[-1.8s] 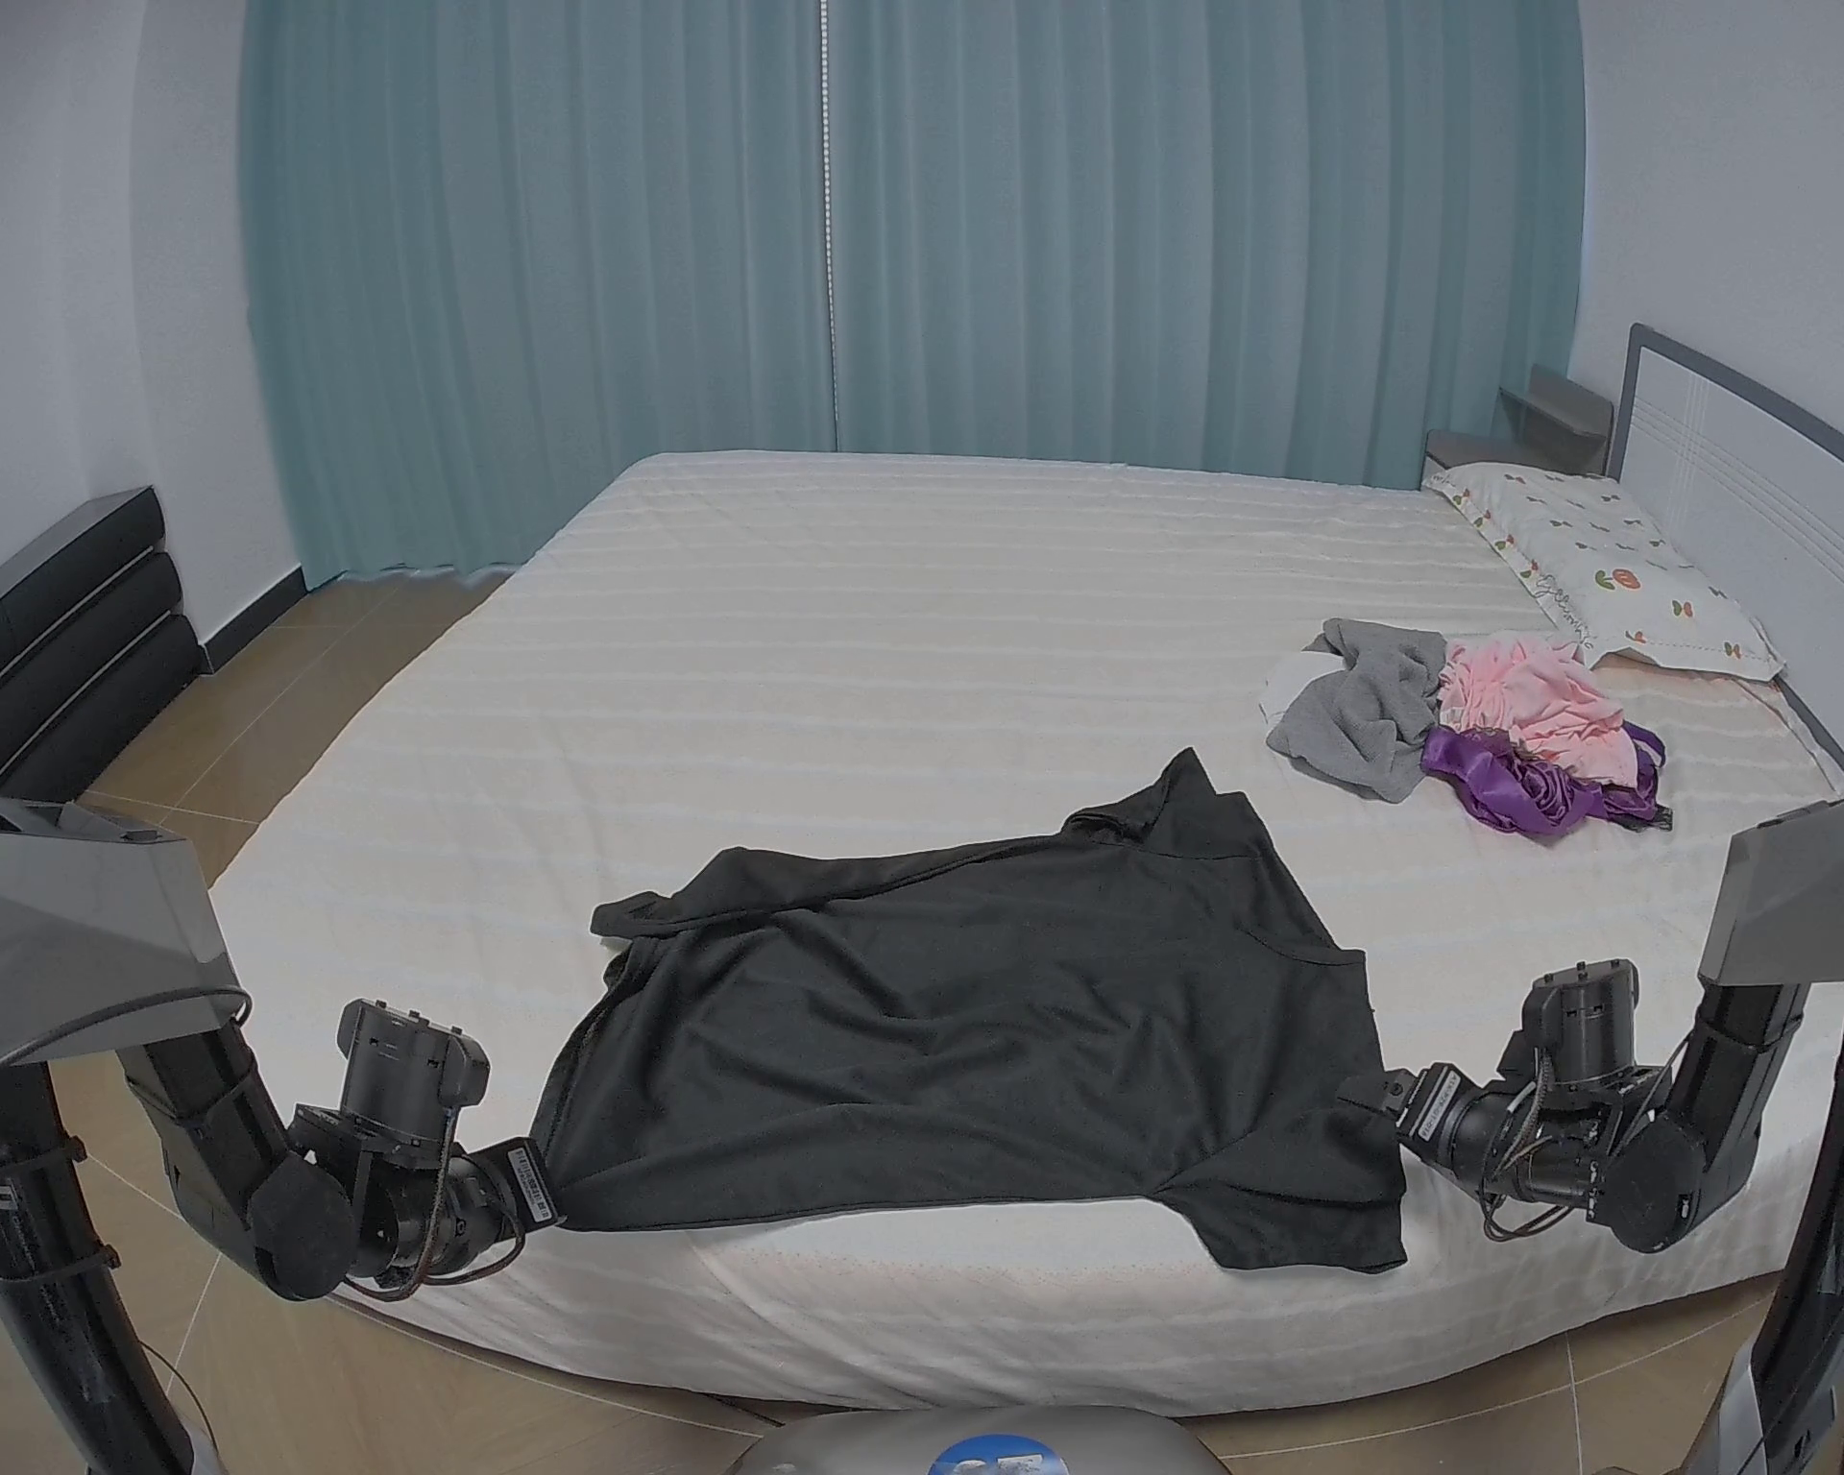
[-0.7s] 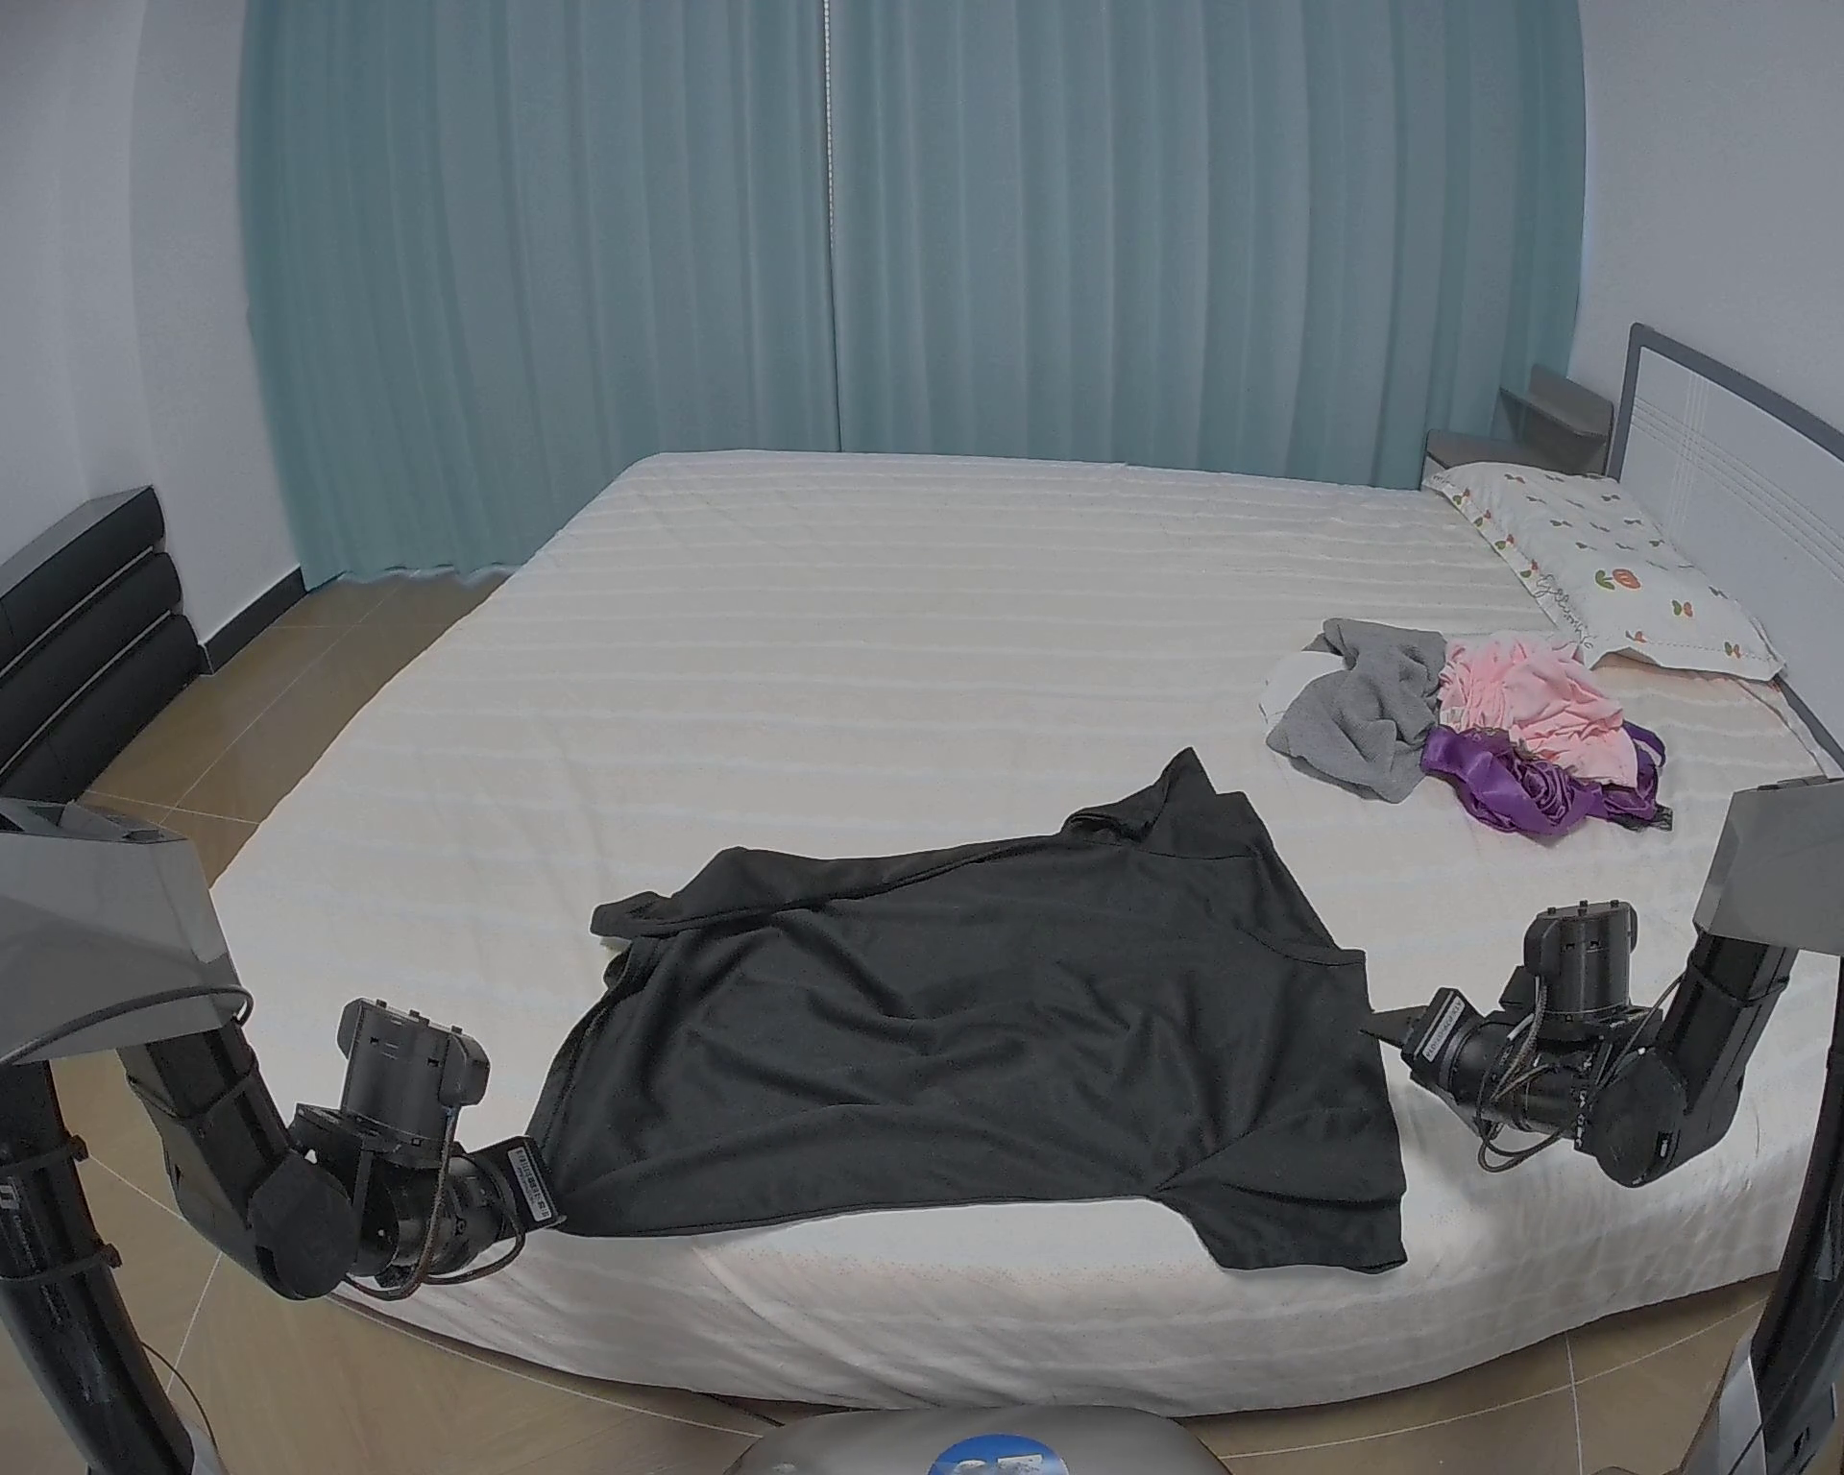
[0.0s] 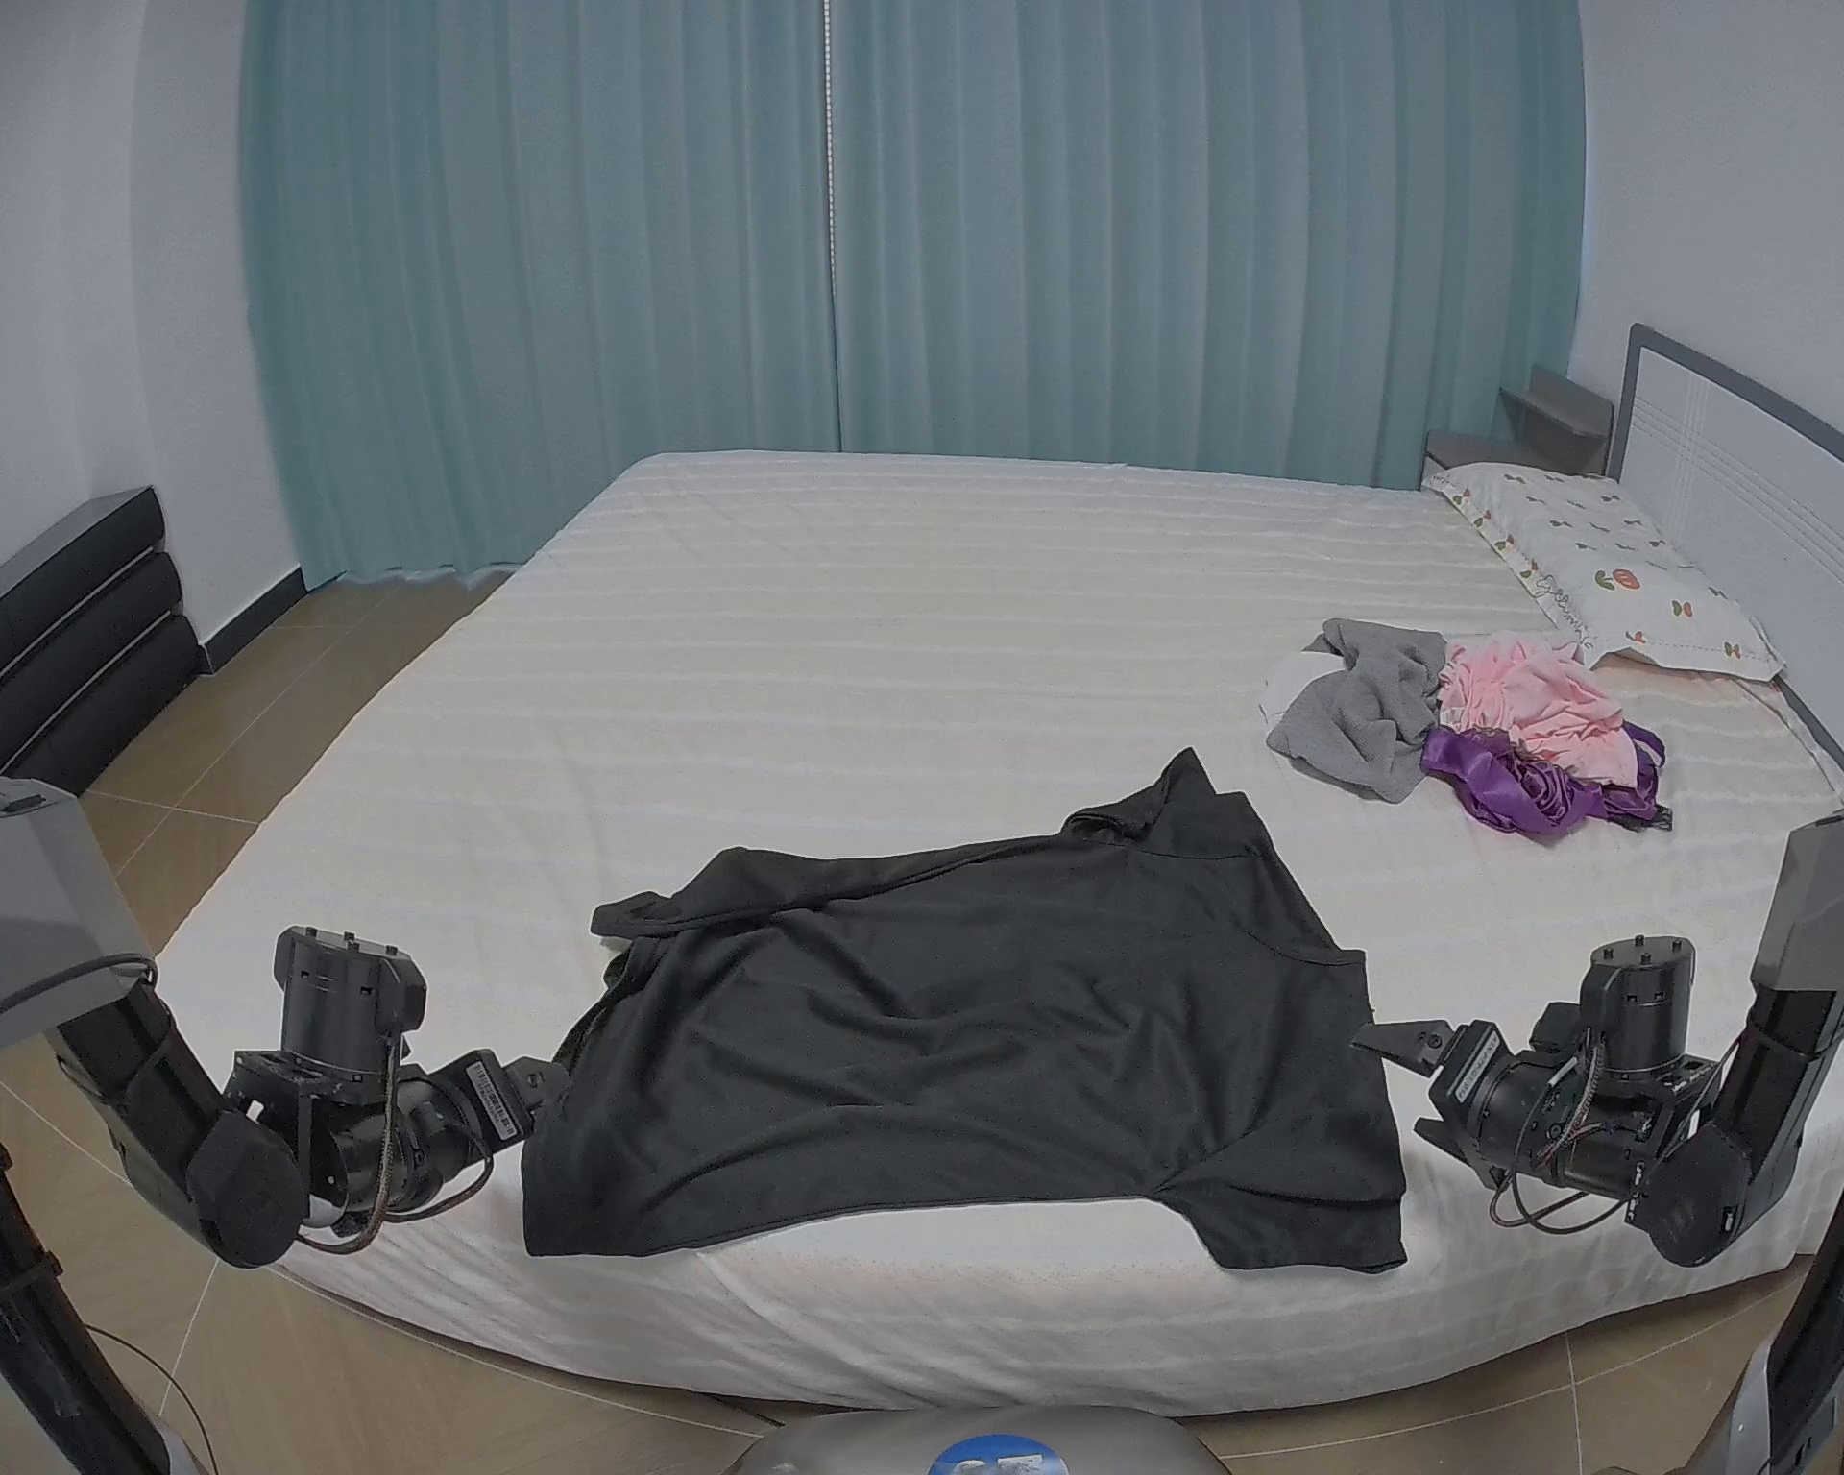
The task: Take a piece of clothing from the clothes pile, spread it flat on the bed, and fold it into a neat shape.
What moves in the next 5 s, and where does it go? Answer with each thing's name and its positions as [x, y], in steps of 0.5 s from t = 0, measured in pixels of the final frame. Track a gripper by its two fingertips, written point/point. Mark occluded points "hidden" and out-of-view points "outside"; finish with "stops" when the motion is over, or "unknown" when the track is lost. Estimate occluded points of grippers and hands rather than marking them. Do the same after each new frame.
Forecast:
black T-shirt: [1003, 1031] [1020, 1039] [1037, 1046] [1037, 1089] [1037, 1098] [1037, 1098] [1037, 1098] [1037, 1098] [1030, 1092] [1012, 1077] [1004, 1070]
robot's left gripper: [445, 1133]/[558, 1075] [453, 1119]/[561, 1052] [465, 1127]/[574, 1062] [499, 1102]/[604, 1033] [570, 1017]/[668, 947] [609, 934]/[614, 930] [565, 926]/[595, 901] [597, 987]/[658, 939] [620, 872]/[625, 866] [597, 784]/[601, 779] [590, 777]/[595, 772]
robot's right gripper: [1363, 1039]/[1422, 1124] [1372, 1041]/[1427, 1129] [1369, 1045]/[1425, 1132] [1366, 1047]/[1422, 1134] [1362, 1045]/[1418, 1132] [1368, 1039]/[1423, 1127] [1373, 1043]/[1428, 1131] [1374, 1045]/[1428, 1132] [1379, 1047]/[1433, 1135] [1379, 1037]/[1431, 1124] [1351, 961]/[1402, 1045]

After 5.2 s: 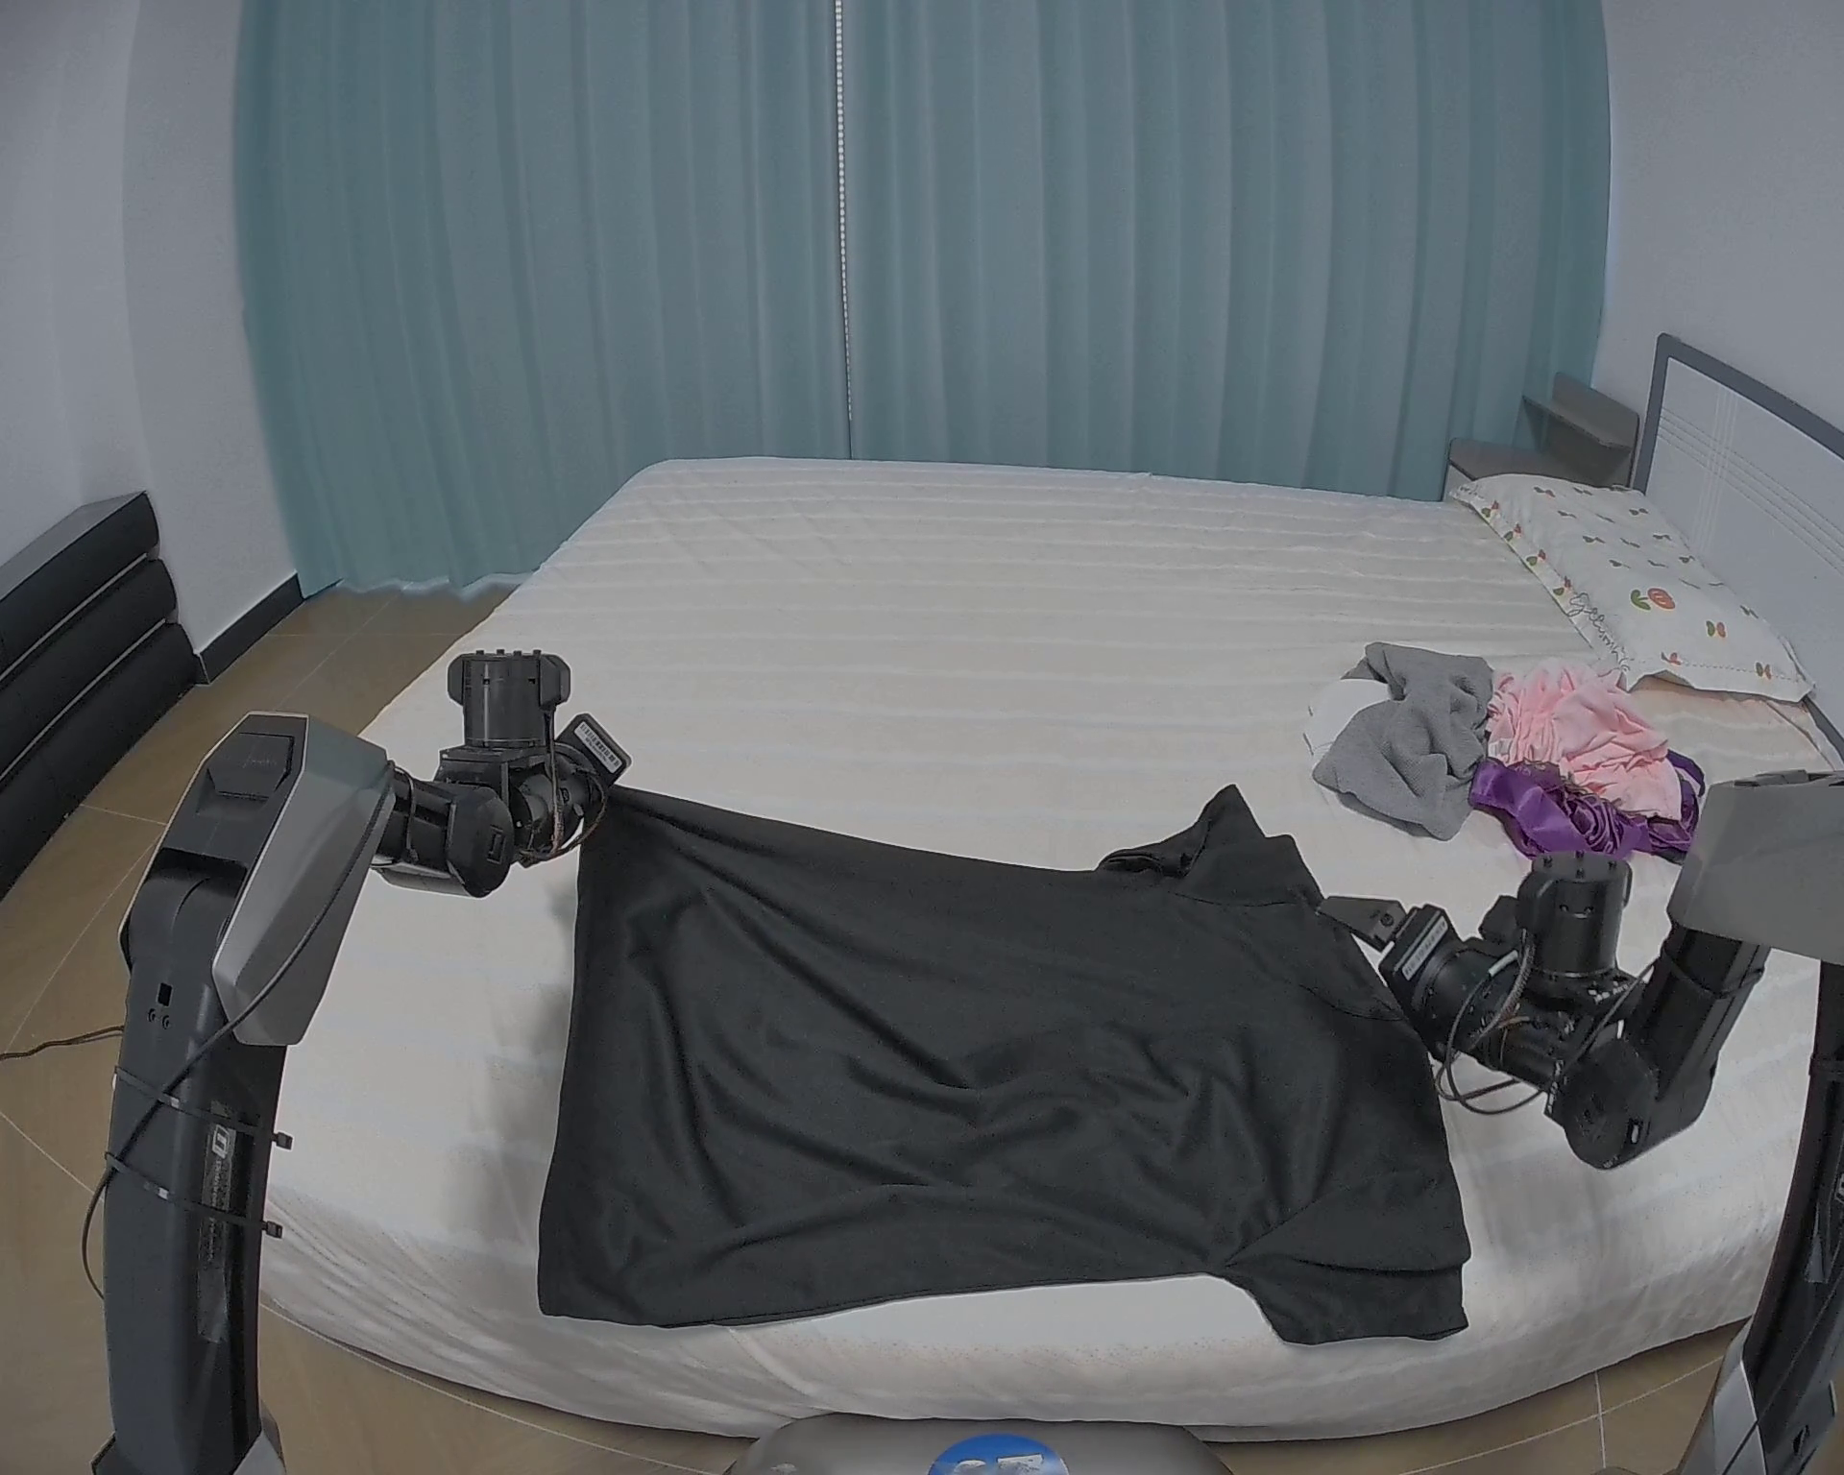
black T-shirt: [1003, 1069] [1003, 1069] [1003, 1075] [1001, 1063] [1000, 1041] [1000, 1009] [1000, 1007] [1004, 1028] [1007, 1049] stops
robot's left gripper: [585, 774]/[590, 769] [587, 780]/[592, 775] [588, 793]/[593, 788] [592, 799]/[597, 795] [589, 756]/[594, 751] [592, 723]/[596, 718] [590, 716]/[595, 711] [599, 769]/[607, 760] [560, 840]/[635, 767] [527, 932]/[609, 853] [511, 1120]/[604, 1037]
robot's right gripper: [1328, 911]/[1383, 994] [1280, 834]/[1350, 904] [1265, 863]/[1344, 913] [1298, 877]/[1303, 880] [1360, 782]/[1364, 786] [1392, 713]/[1395, 717] [1375, 734]/[1379, 738] [1343, 798]/[1357, 809] [1338, 794]/[1408, 855] [1372, 867]/[1439, 935] [1412, 1044]/[1476, 1110]

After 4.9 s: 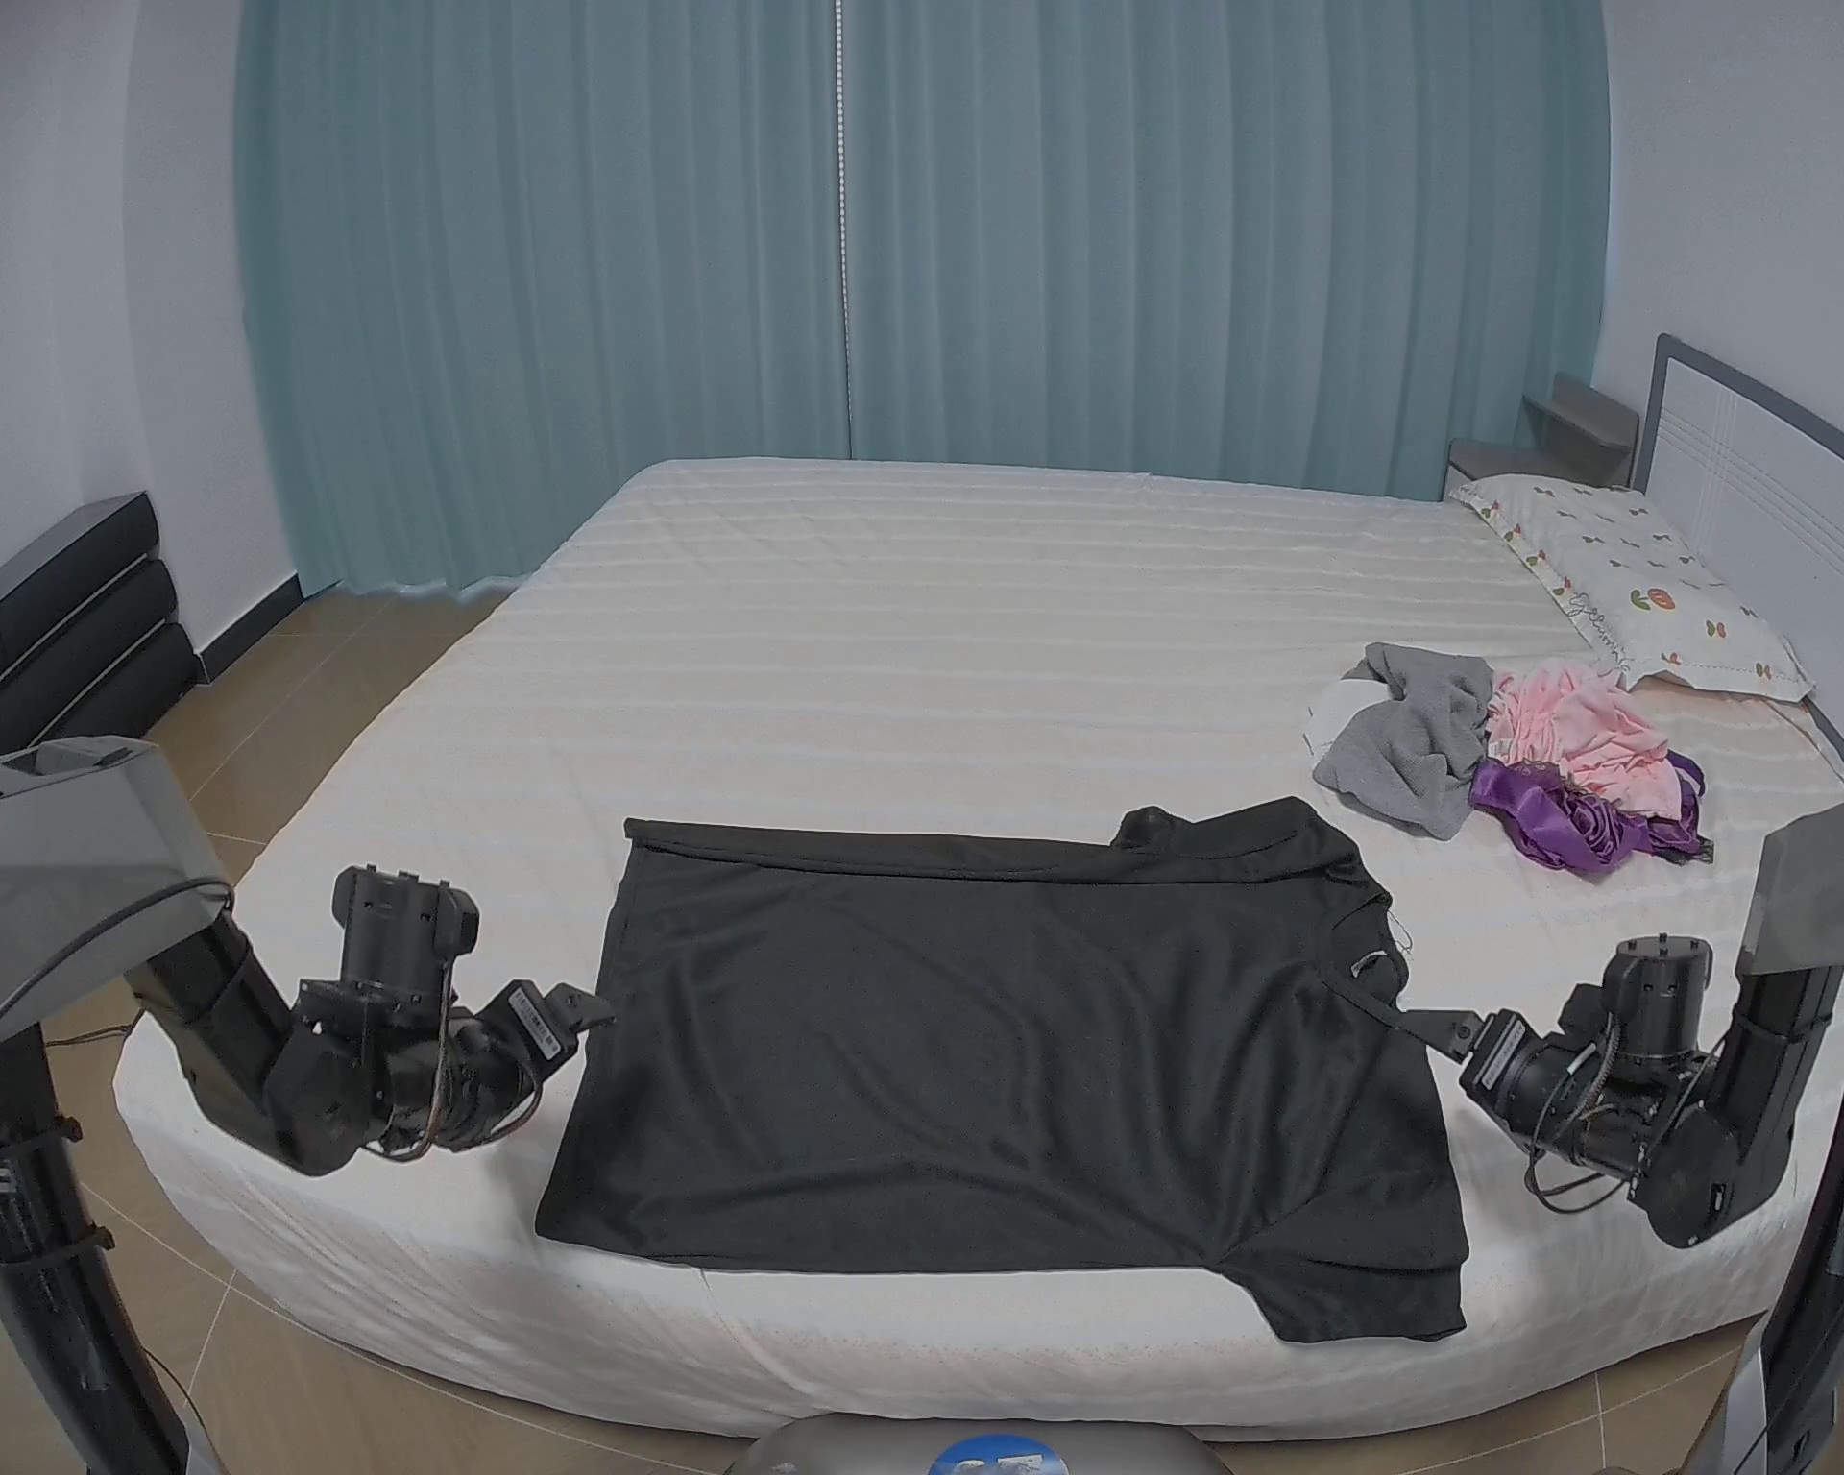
black T-shirt: [1008, 1057] [1008, 1046] [999, 1023] [958, 1028] [942, 1037] [942, 1038] [940, 1040] [939, 1040] [941, 1042] [949, 1050] [950, 1058]
robot's left gripper: [512, 1091]/[604, 1009] [531, 1166]/[622, 1078] [546, 1175]/[635, 1084] [537, 1187]/[631, 1102] [494, 1208]/[593, 1134] [468, 1221]/[563, 1149] [496, 1199]/[504, 1193] [476, 1196]/[482, 1192] [478, 1200]/[484, 1197] [474, 1217]/[480, 1214] [467, 1233]/[473, 1230]
robot's right gripper: [1406, 1021]/[1471, 1088] [1417, 1085]/[1476, 1153] [1417, 1088]/[1474, 1159] [1416, 1090]/[1473, 1161] [1416, 1094]/[1473, 1165] [1415, 1096]/[1473, 1168] [1392, 1122]/[1454, 1188] [1314, 1186]/[1393, 1229] [1357, 1244]/[1362, 1245] [1388, 1278]/[1393, 1279] [1394, 1284]/[1399, 1285]

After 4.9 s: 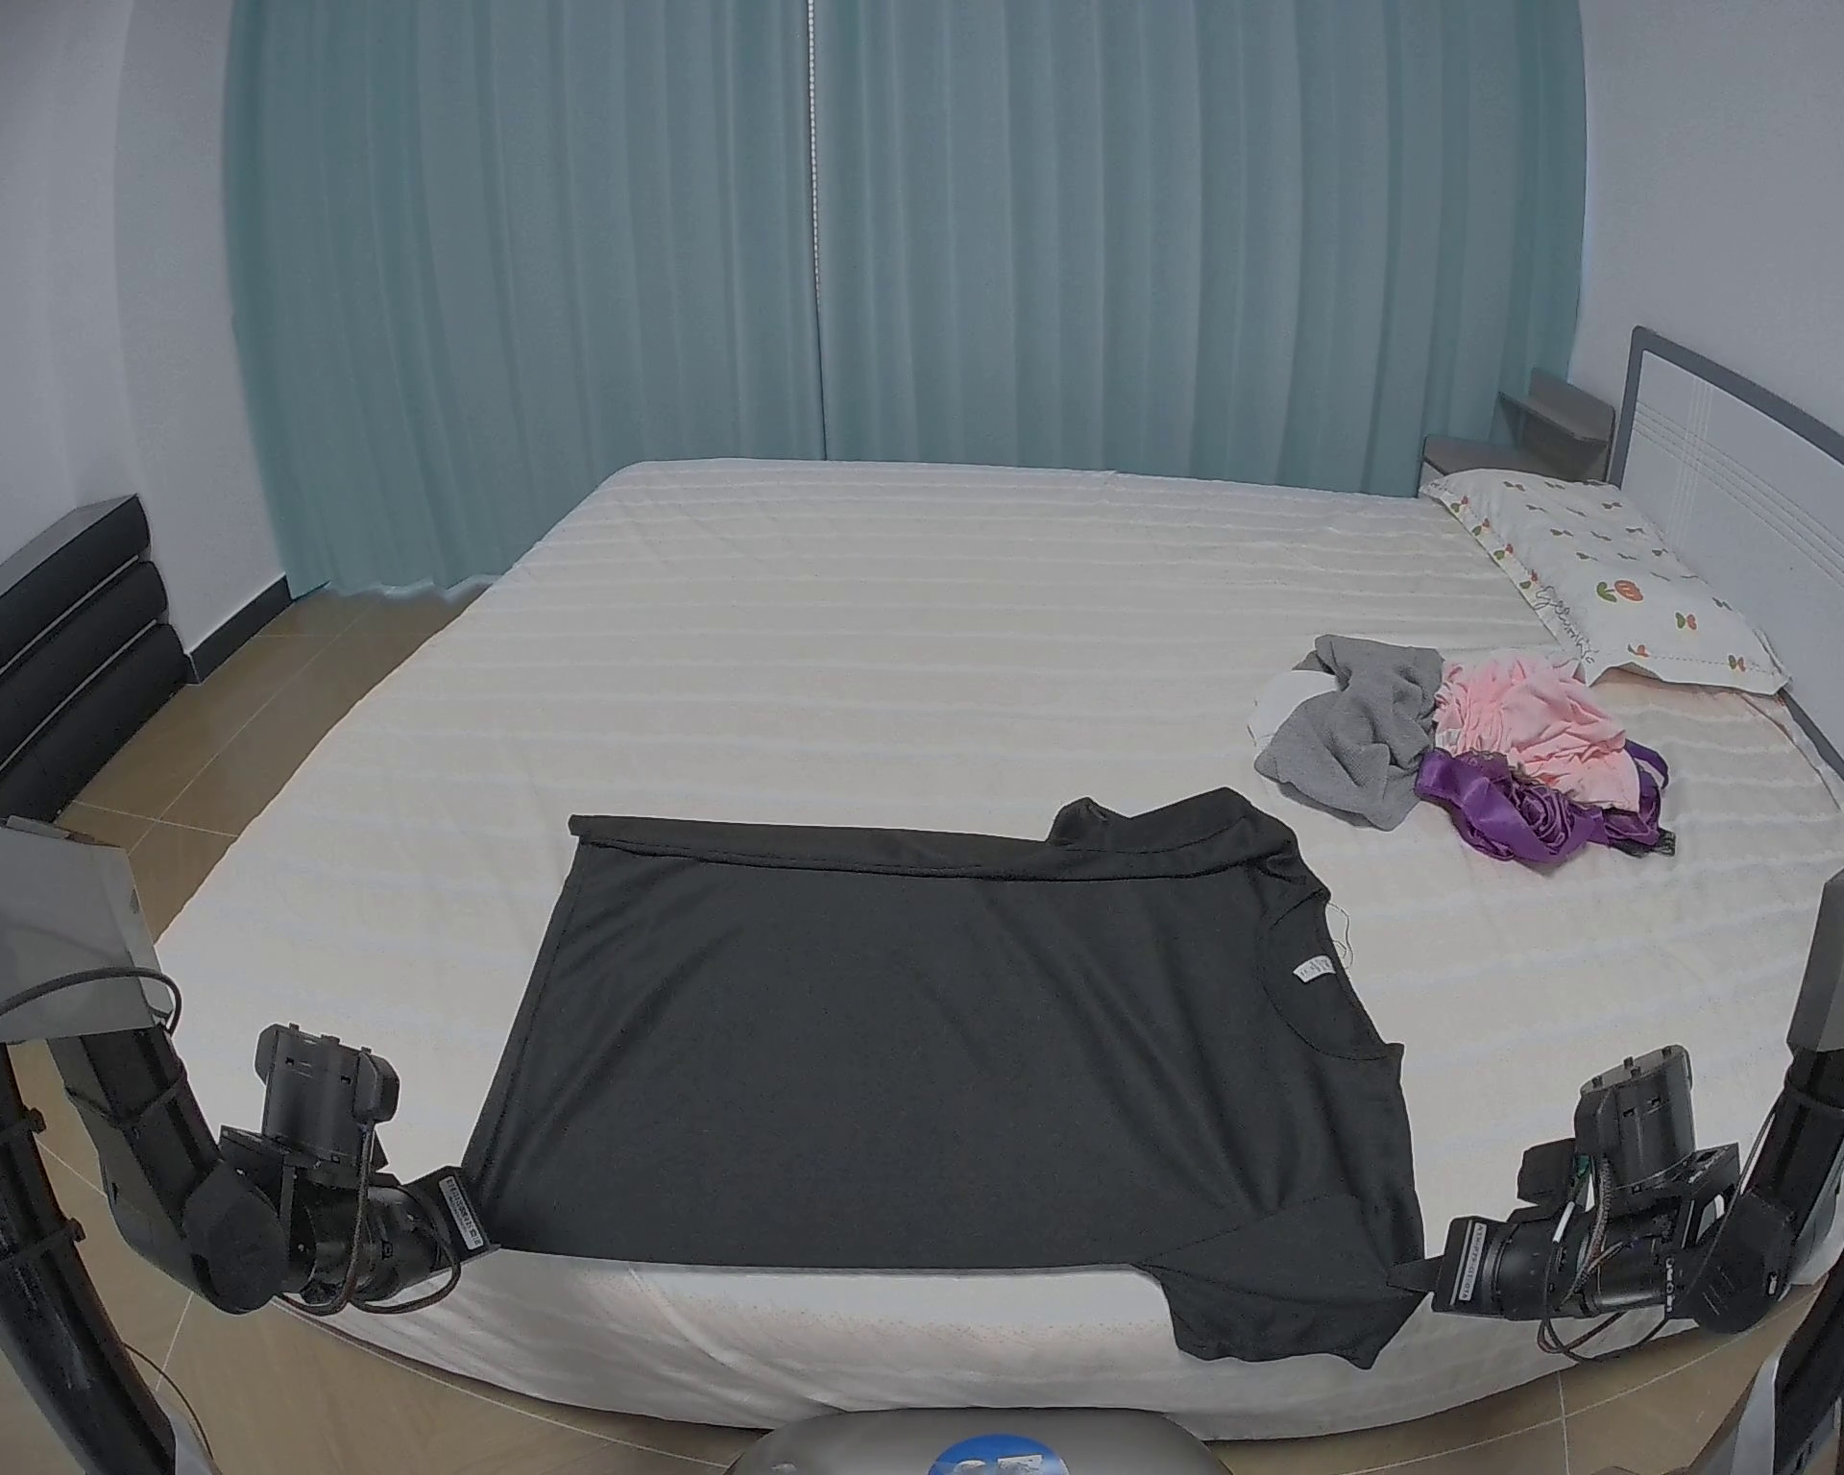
black T-shirt: [951, 1057] [948, 1060] [948, 1060] [955, 1062] [959, 1065] [959, 1066] [959, 1066] [1006, 1066] [1026, 1083] [1029, 1135] [1029, 1135]
robot's left gripper: [468, 1232]/[474, 1229] [472, 1237]/[479, 1235] [474, 1239]/[480, 1236] [477, 1248]/[483, 1245] [480, 1252]/[486, 1250] [420, 1245]/[533, 1198] [414, 1185]/[521, 1125] [415, 1184]/[523, 1124] [434, 1183]/[541, 1118] [464, 1169]/[558, 1087] [514, 1169]/[594, 1069]
robot's right gripper: [1397, 1277]/[1402, 1278] [1334, 1245]/[1422, 1262] [1342, 1178]/[1404, 1207] [1413, 1183]/[1418, 1185] [1427, 1200]/[1431, 1203] [1397, 1133]/[1468, 1191] [1423, 1075]/[1483, 1146] [1421, 1076]/[1482, 1146] [1418, 1078]/[1479, 1149] [1382, 1062]/[1445, 1131] [1287, 937]/[1361, 1018]

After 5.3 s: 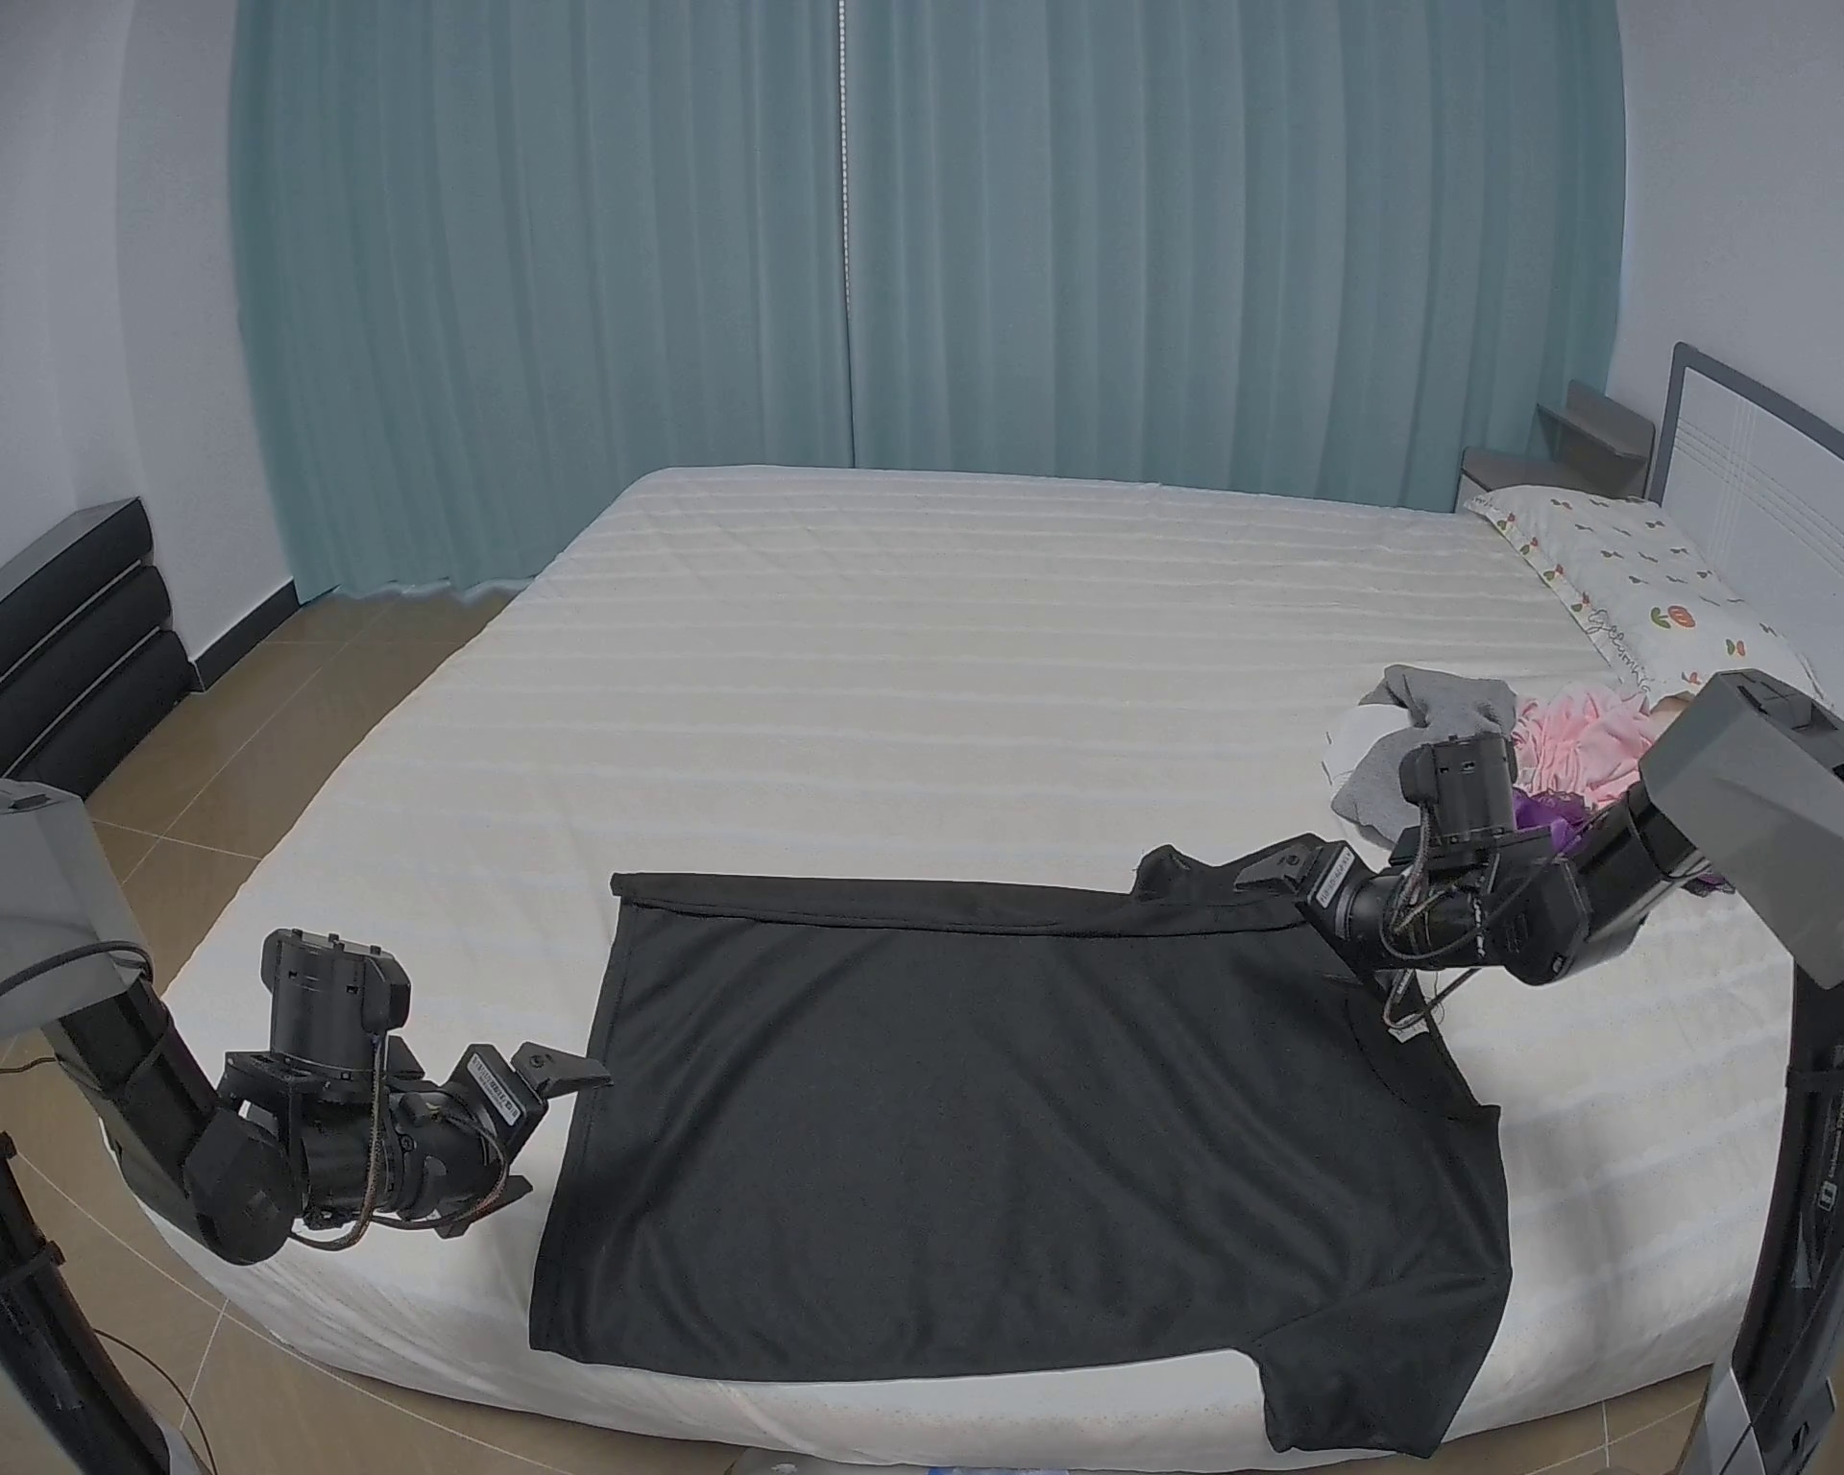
robot's left gripper: [527, 1178]/[603, 1074] [530, 1194]/[604, 1089] [525, 1189]/[598, 1084] [522, 1168]/[594, 1062] [524, 1060]/[596, 951] [541, 953]/[616, 847] [589, 928]/[665, 831] [619, 912]/[696, 823] [639, 896]/[688, 839] [613, 838]/[616, 833] [617, 846]/[620, 841]
robot's right gripper: [1245, 887]/[1322, 971] [1227, 862]/[1304, 942] [1206, 761]/[1270, 838] [1238, 719]/[1295, 794] [1267, 794]/[1328, 874] [1332, 862]/[1387, 952] [1422, 898]/[1456, 998] [1430, 928]/[1460, 1032] [1429, 940]/[1460, 1044] [1426, 951]/[1457, 1052] [1406, 942]/[1439, 1041]

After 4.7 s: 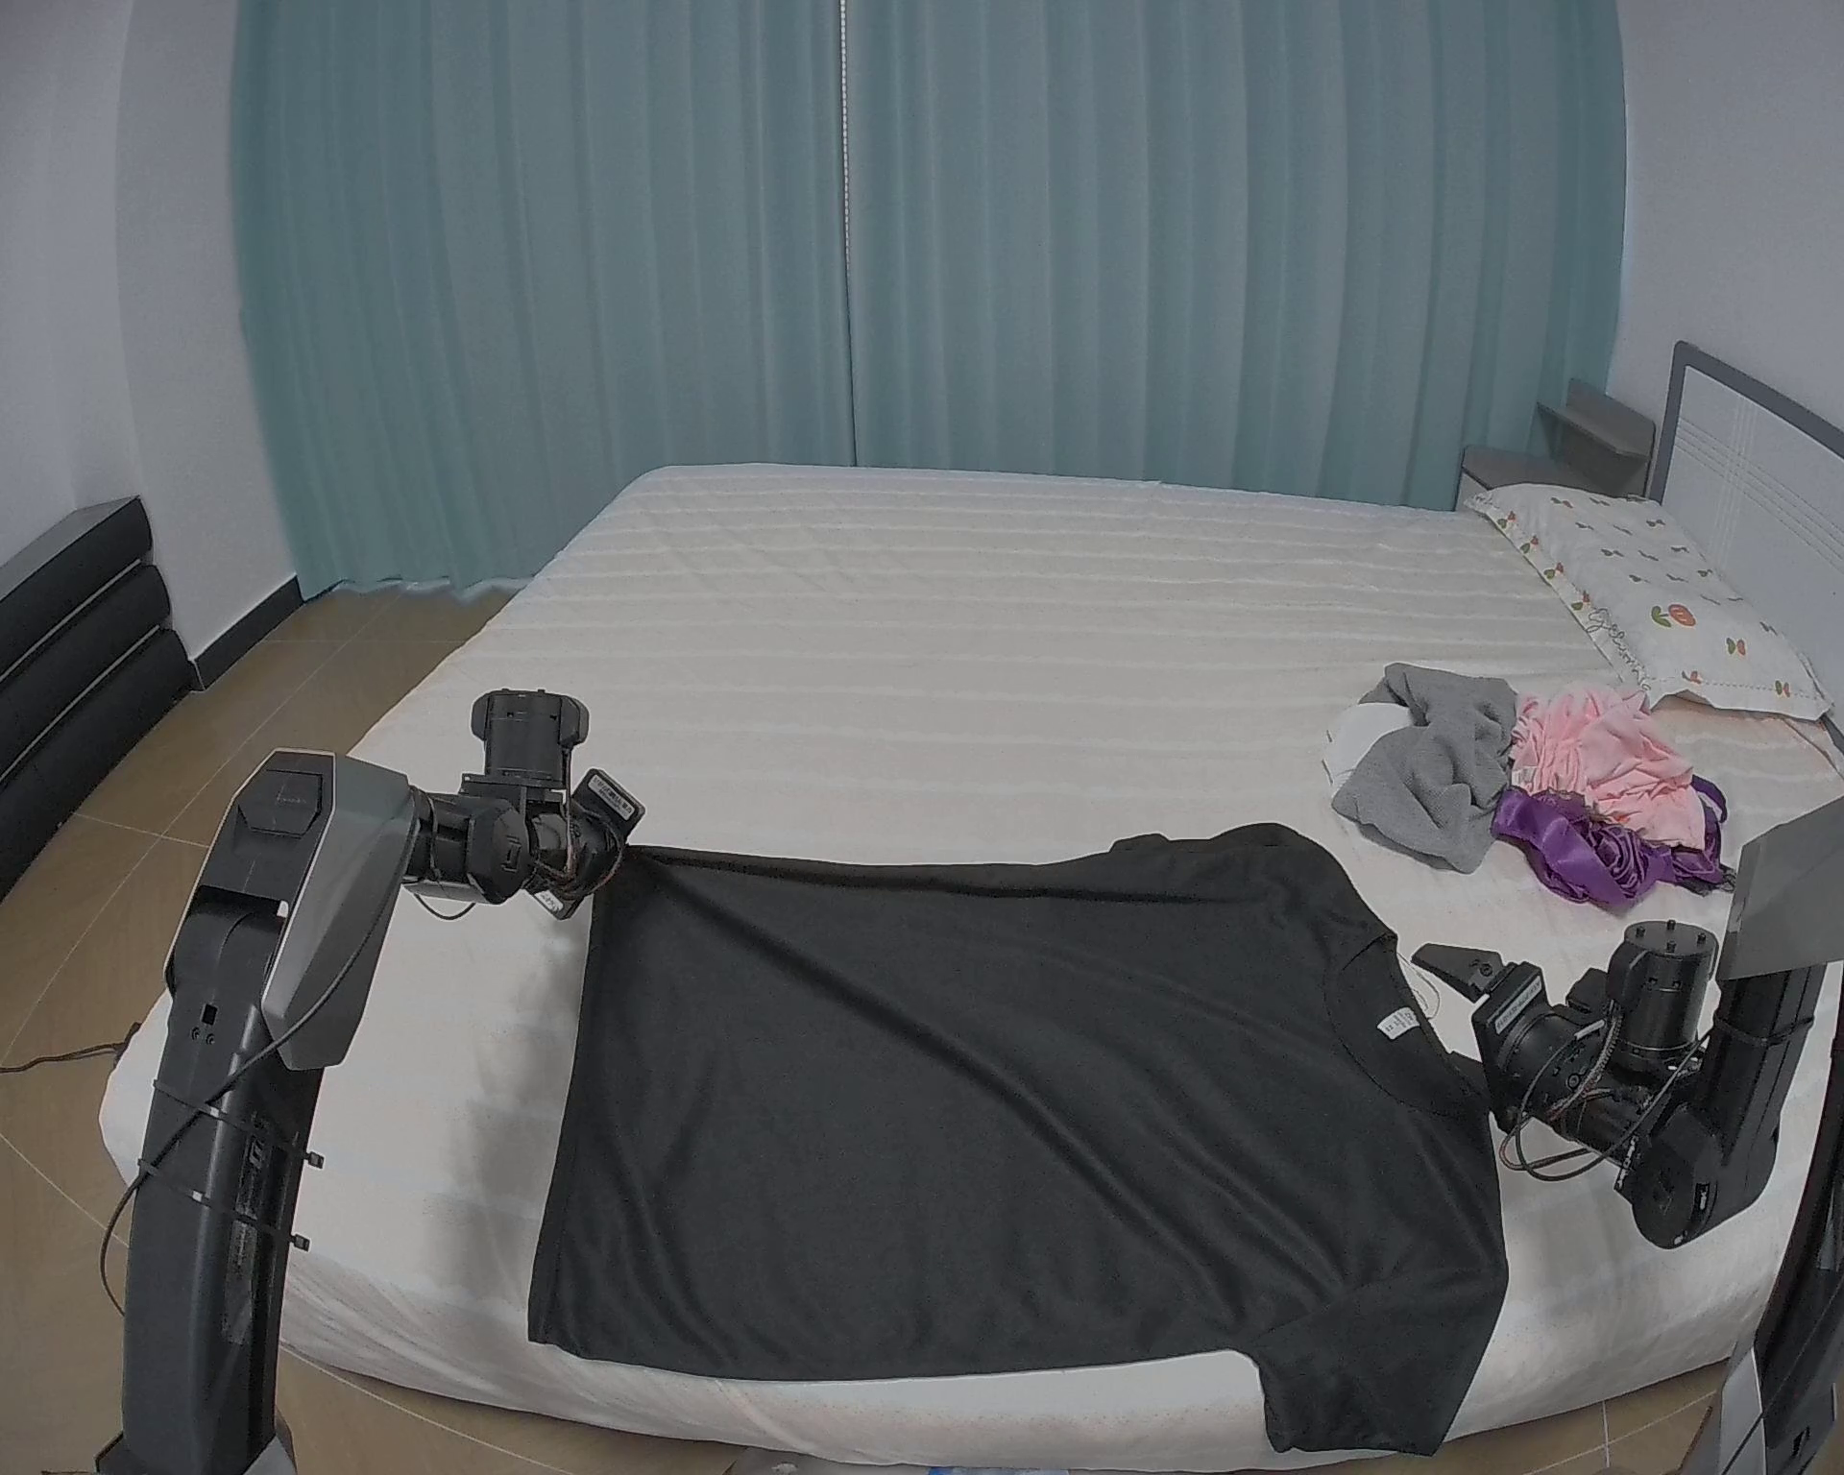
robot's left gripper: [615, 843]/[618, 838] [620, 847]/[623, 843] [620, 851]/[624, 846] [619, 858]/[623, 853] [621, 861]/[624, 855] [620, 825]/[624, 820] [622, 800]/[625, 795] [631, 820]/[635, 815] [608, 868]/[665, 785] [574, 876]/[632, 780] [535, 986]/[600, 878]
robot's right gripper: [1421, 958]/[1453, 1058] [1370, 928]/[1407, 1025] [1311, 820]/[1370, 903] [1313, 823]/[1384, 879] [1332, 861]/[1336, 864] [1376, 812]/[1380, 815] [1389, 790]/[1392, 793] [1371, 819]/[1375, 823] [1340, 809]/[1404, 863] [1381, 840]/[1439, 915] [1396, 948]/[1455, 1030]

